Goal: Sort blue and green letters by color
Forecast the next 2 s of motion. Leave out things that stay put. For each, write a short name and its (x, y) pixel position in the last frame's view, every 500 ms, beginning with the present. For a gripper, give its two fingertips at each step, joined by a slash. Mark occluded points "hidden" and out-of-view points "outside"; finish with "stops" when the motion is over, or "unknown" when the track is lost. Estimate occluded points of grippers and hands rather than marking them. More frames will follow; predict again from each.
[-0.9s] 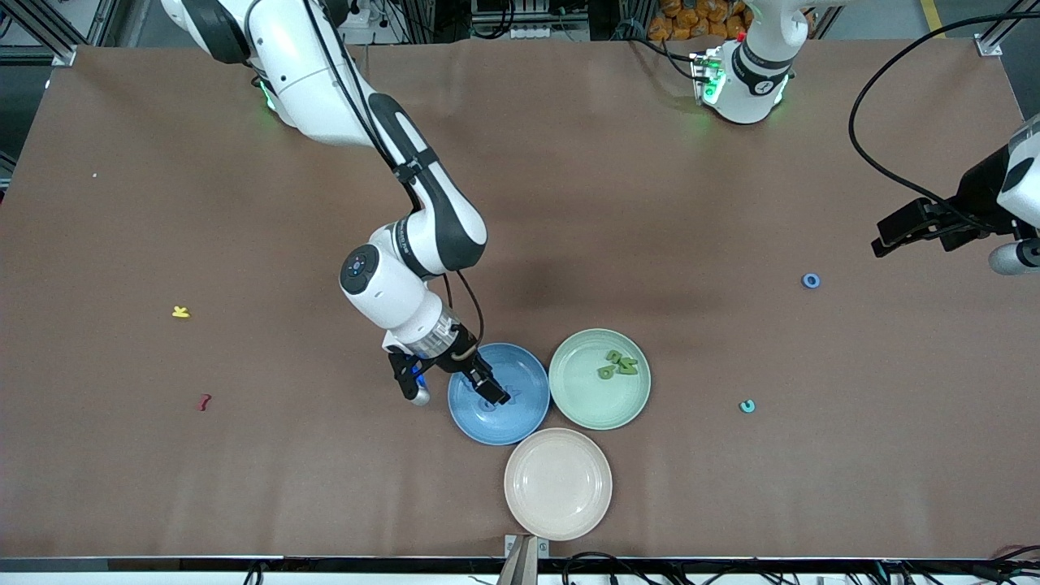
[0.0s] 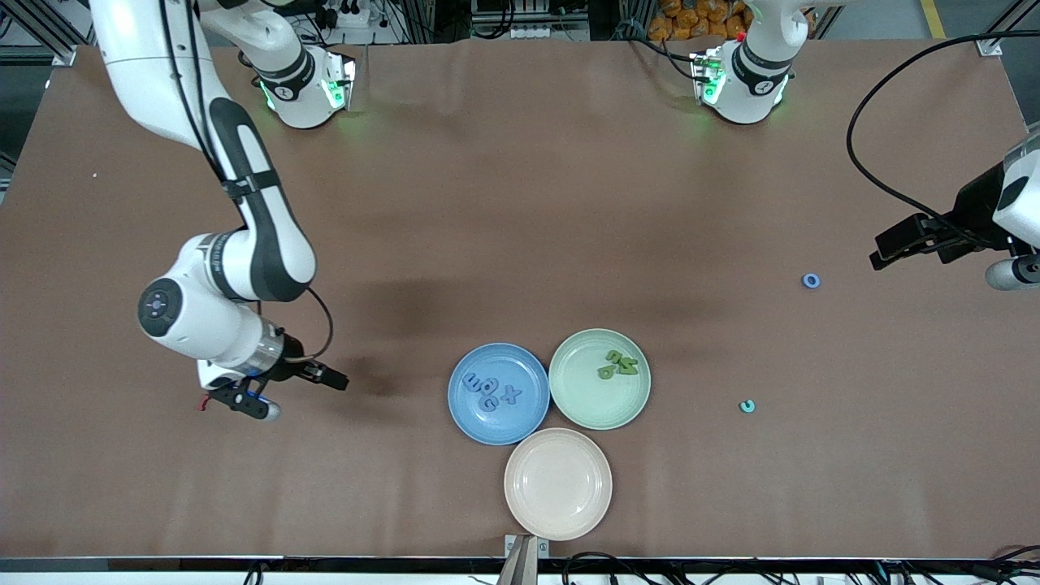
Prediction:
robot's right gripper: (311, 370)/(347, 386) (242, 353)/(286, 359) (207, 321)/(256, 324) (180, 293)/(234, 292) (135, 261)/(197, 261)

